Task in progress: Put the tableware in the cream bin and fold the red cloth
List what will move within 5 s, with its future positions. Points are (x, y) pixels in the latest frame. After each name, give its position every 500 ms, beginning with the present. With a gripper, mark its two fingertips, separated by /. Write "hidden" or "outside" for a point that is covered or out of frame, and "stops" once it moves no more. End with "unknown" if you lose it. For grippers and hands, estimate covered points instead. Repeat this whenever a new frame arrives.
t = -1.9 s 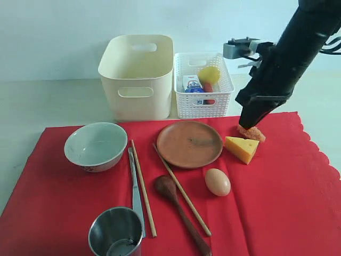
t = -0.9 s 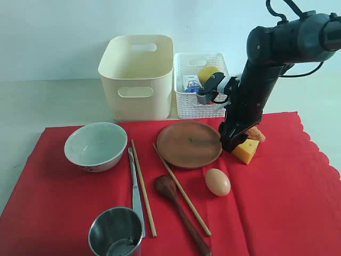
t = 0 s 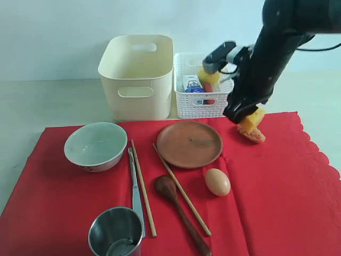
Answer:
yellow cheese wedge: (251, 119) (233, 43) (216, 75) (211, 96) (210, 101) stops
robot's right gripper: (232, 123)/(242, 113) (214, 38)/(229, 30) (197, 68)/(210, 63) (213, 59)/(233, 52) (235, 63)/(258, 56) (250, 81)/(275, 72) (261, 106)/(285, 95) (232, 142)/(253, 134) (230, 150)/(250, 143) (222, 171)/(241, 164) (209, 186)/(228, 174)

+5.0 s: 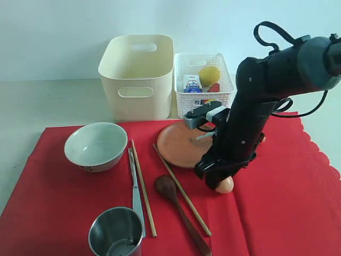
brown egg: (222, 181) (229, 175) (227, 130) hidden (206, 86) (201, 100) (199, 103) stops
robot's right gripper: (209, 186)/(228, 174) (216, 184)/(233, 172) (203, 108)/(221, 96) (206, 73)/(224, 68) (194, 91)/(210, 86) (193, 92)/(211, 86) (198, 79)/(222, 73) (229, 86)/(259, 78) (245, 130)/(275, 121) (244, 123)/(272, 111) (235, 132)/(260, 122)

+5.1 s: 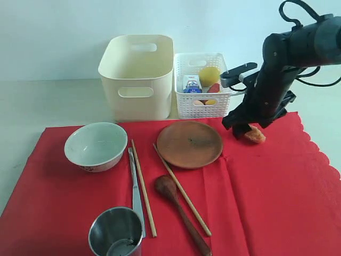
orange fried nugget: (251, 133) (251, 135) (252, 137) (244, 94) (235, 52) (221, 66) (212, 78) (210, 85) (208, 89) stops
robot's right gripper: (236, 136)/(261, 126) (240, 144)/(263, 138) (244, 144)/(260, 140) (240, 95)/(257, 93) (221, 55)/(239, 55) (207, 68)/(222, 68) (202, 82)/(216, 81) (199, 84)/(218, 84) (211, 73)/(234, 72) (220, 58)/(245, 58) (238, 87)/(266, 86)

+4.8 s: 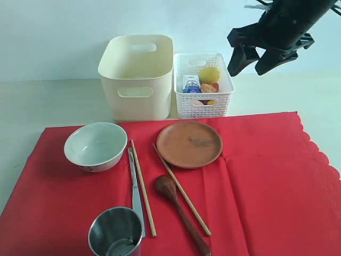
steel cup: (116, 234) (116, 234) (116, 234) (116, 234) (116, 234) (116, 234) (119, 237) (117, 235) (109, 206) (99, 171) (91, 144)
robot's right gripper: (229, 73)/(256, 72) (249, 90)/(279, 89) (220, 85)/(247, 85) (173, 113)/(200, 104) (123, 207)/(148, 181) (116, 241)/(140, 209) (126, 231)/(132, 222) (127, 223)/(128, 222) (117, 197)/(119, 195) (109, 153)/(111, 151) (105, 129)/(107, 127)

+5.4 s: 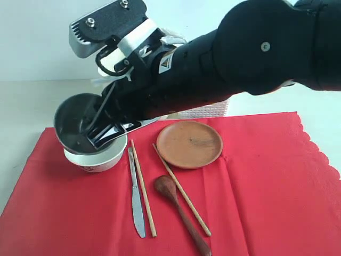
steel cup: (85, 125) (88, 101) (118, 76) (118, 49) (131, 29) (159, 23) (151, 25) (142, 49) (143, 79) (140, 92) (134, 94)
robot's right gripper: (100, 110)/(102, 108) (100, 88)/(102, 87) (135, 69)/(137, 67) (130, 37)/(132, 36) (147, 18)/(149, 17) (178, 12)/(179, 11) (159, 16)/(160, 15) (150, 42)/(152, 42) (156, 66)/(158, 65) (146, 59)/(166, 51) (145, 35)/(167, 28)

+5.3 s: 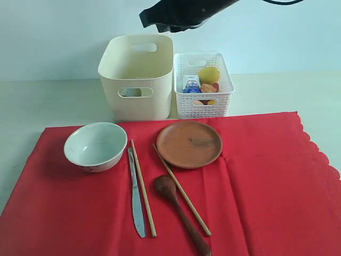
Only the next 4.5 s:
robot's right gripper: (158, 26)/(168, 24) (185, 34)/(185, 34) (206, 46)/(207, 46) (212, 50)/(212, 50) (207, 47)/(208, 47) (195, 52)/(195, 52) (131, 100)/(154, 88) (98, 131)/(126, 109) (125, 156)/(150, 135) (112, 135)/(138, 121)

